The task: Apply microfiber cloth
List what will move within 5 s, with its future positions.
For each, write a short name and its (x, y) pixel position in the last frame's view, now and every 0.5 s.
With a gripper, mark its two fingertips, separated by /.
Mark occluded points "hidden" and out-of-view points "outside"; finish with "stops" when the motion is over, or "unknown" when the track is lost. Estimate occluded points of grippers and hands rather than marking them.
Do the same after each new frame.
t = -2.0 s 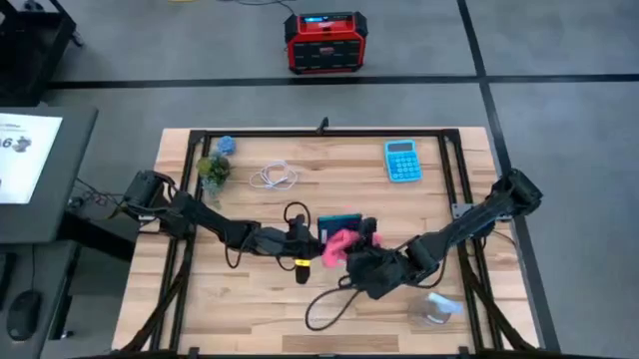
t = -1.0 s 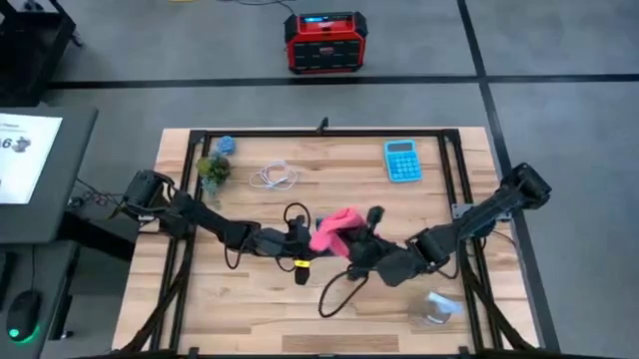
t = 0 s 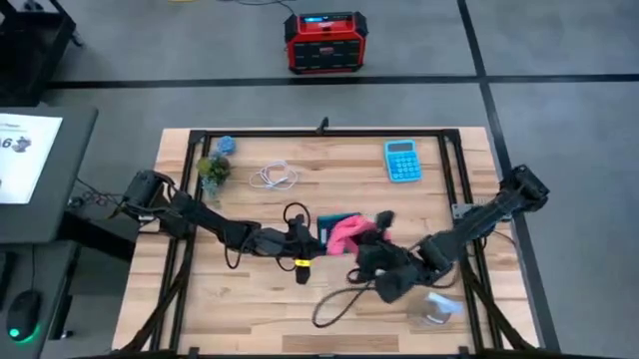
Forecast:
teal tablet: (339, 233) (339, 236) (338, 240) (332, 242) (334, 240) (334, 239) (334, 240) (334, 240) (333, 239) (324, 228) (318, 229)
pink microfiber cloth: (352, 235) (361, 249) (361, 250) (356, 253) (348, 256) (342, 254) (337, 249) (333, 241) (333, 235) (359, 253) (354, 276)
left gripper: (332, 246)/(332, 250) (332, 248)/(332, 252) (331, 253)/(331, 257) (327, 255)/(327, 259) (326, 254)/(326, 258) (326, 253)/(326, 257) (326, 253)/(326, 256) (327, 253)/(327, 257) (327, 250)/(327, 254) (315, 239)/(315, 243) (305, 240)/(305, 244)
right gripper: (352, 235)/(350, 239) (360, 250)/(358, 254) (361, 253)/(359, 256) (358, 254)/(356, 258) (353, 260)/(351, 264) (345, 260)/(343, 264) (338, 257)/(336, 261) (334, 249)/(332, 253) (334, 240)/(332, 244) (354, 256)/(352, 260) (348, 278)/(349, 282)

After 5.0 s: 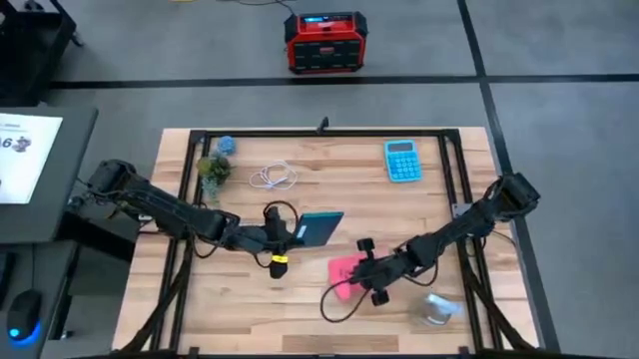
teal tablet: (318, 229) (310, 258) (302, 277) (301, 277) (303, 269) (305, 250) (308, 234) (309, 236) (307, 239) (301, 235) (296, 230)
left gripper: (305, 240)/(305, 244) (295, 264)/(293, 268) (285, 281)/(283, 285) (284, 282)/(282, 286) (288, 273)/(285, 278) (296, 249)/(295, 259) (309, 230)/(308, 245) (315, 232)/(315, 243) (304, 239)/(304, 243) (296, 237)/(296, 241) (289, 234)/(289, 238)
right gripper: (348, 278)/(349, 282) (343, 272)/(353, 285) (332, 264)/(345, 288) (310, 267)/(321, 296) (310, 260)/(318, 290) (310, 241)/(314, 257) (309, 225)/(310, 230) (310, 229)/(311, 234) (310, 231)/(313, 236) (309, 227)/(311, 233) (308, 223)/(310, 230)

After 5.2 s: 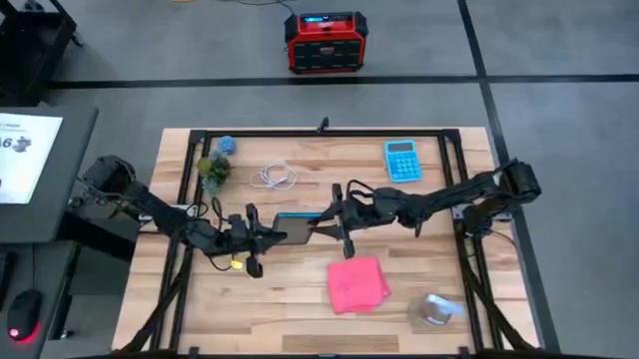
teal tablet: (295, 228) (296, 228) (293, 230) (298, 240) (302, 243) (301, 242) (301, 231) (302, 219) stops
pink microfiber cloth: (357, 284) (357, 284) (357, 284) (357, 284) (357, 284) (357, 284) (357, 285) (349, 288) (320, 258) (307, 243) (313, 245)
left gripper: (287, 233)/(287, 237) (283, 232)/(284, 241) (273, 234)/(274, 244) (273, 230)/(274, 239) (285, 230)/(288, 244) (295, 235)/(296, 238) (295, 227)/(296, 230) (296, 213)/(297, 216) stops
right gripper: (308, 221)/(310, 229) (306, 220)/(307, 225) (303, 222)/(304, 225) (308, 230)/(309, 234) (310, 234)/(312, 238) (313, 234)/(314, 240) (341, 234)/(344, 254) (331, 277)/(334, 282) (310, 252)/(311, 256) (299, 235)/(300, 239) (299, 239)/(301, 243)

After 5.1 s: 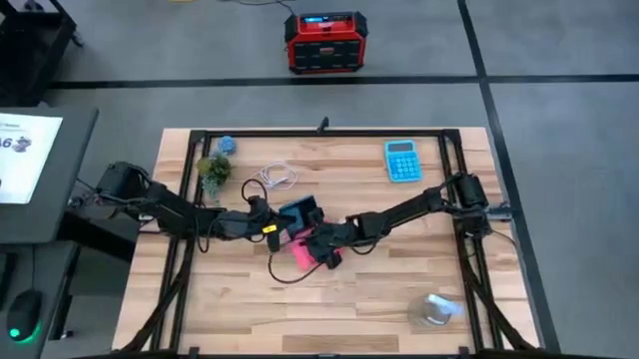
teal tablet: (302, 220) (303, 225) (303, 233) (302, 237) (302, 237) (304, 238) (305, 238) (304, 236) stops
pink microfiber cloth: (315, 245) (330, 229) (342, 223) (357, 236) (356, 244) (352, 244) (348, 244) (340, 244) (331, 244) (313, 231) (298, 219)
left gripper: (296, 217)/(297, 220) (296, 220)/(297, 223) (295, 226)/(296, 229) (294, 229)/(294, 232) (294, 230)/(294, 234) (297, 228)/(296, 233) (299, 226)/(298, 231) (293, 223)/(292, 227) (286, 219)/(284, 223) (292, 235)/(290, 242) (298, 250)/(297, 260)
right gripper: (300, 240)/(302, 244) (309, 235)/(311, 239) (322, 234)/(324, 238) (338, 239)/(339, 243) (337, 243)/(338, 247) (336, 241)/(337, 245) (336, 239)/(336, 243) (333, 238)/(333, 242) (331, 237)/(331, 241) (306, 219)/(306, 223) (283, 202)/(284, 206)

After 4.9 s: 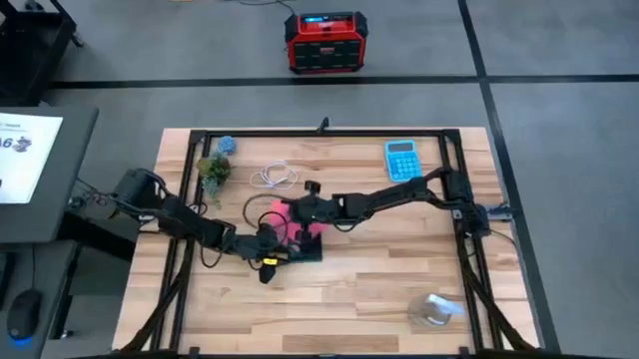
pink microfiber cloth: (298, 219) (304, 213) (308, 236) (310, 235) (312, 232) (313, 237) (305, 224) (304, 221) (322, 206) (362, 231) (337, 229)
left gripper: (298, 250)/(297, 259) (298, 251)/(297, 263) (307, 258)/(306, 264) (310, 258)/(310, 263) (310, 259)/(310, 264) (310, 260)/(310, 265) (310, 258)/(309, 263) (308, 258)/(307, 263) (295, 255)/(294, 265) (286, 249)/(285, 260) (279, 249)/(278, 261)
right gripper: (283, 201)/(284, 205) (284, 202)/(285, 206) (293, 221)/(295, 225) (297, 224)/(299, 228) (303, 221)/(306, 224) (300, 226)/(303, 229) (291, 215)/(293, 219) (290, 214)/(292, 218) (304, 194)/(303, 198) (338, 222)/(339, 226) (313, 220)/(314, 224)

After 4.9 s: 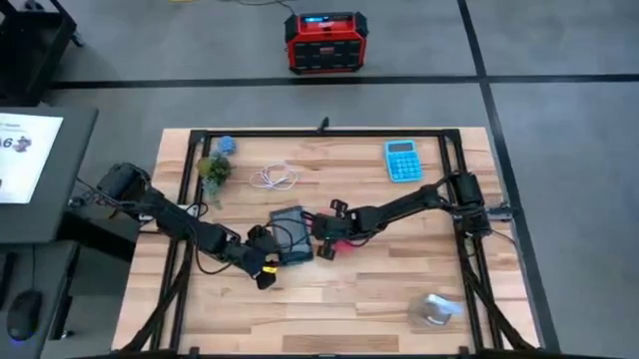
pink microfiber cloth: (333, 231) (351, 219) (375, 235) (382, 238) stops
left gripper: (283, 250)/(281, 263) (265, 244)/(268, 254) (275, 225)/(274, 242) (277, 223)/(277, 240) (277, 225)/(278, 240) (269, 216)/(270, 228) (258, 199)/(260, 211) (254, 192)/(256, 204) stops
right gripper: (309, 222)/(310, 226) (329, 211)/(330, 215) (349, 228)/(349, 233) (362, 226)/(363, 236) (373, 218)/(376, 236) (389, 211)/(390, 226) (398, 208)/(398, 220) stops

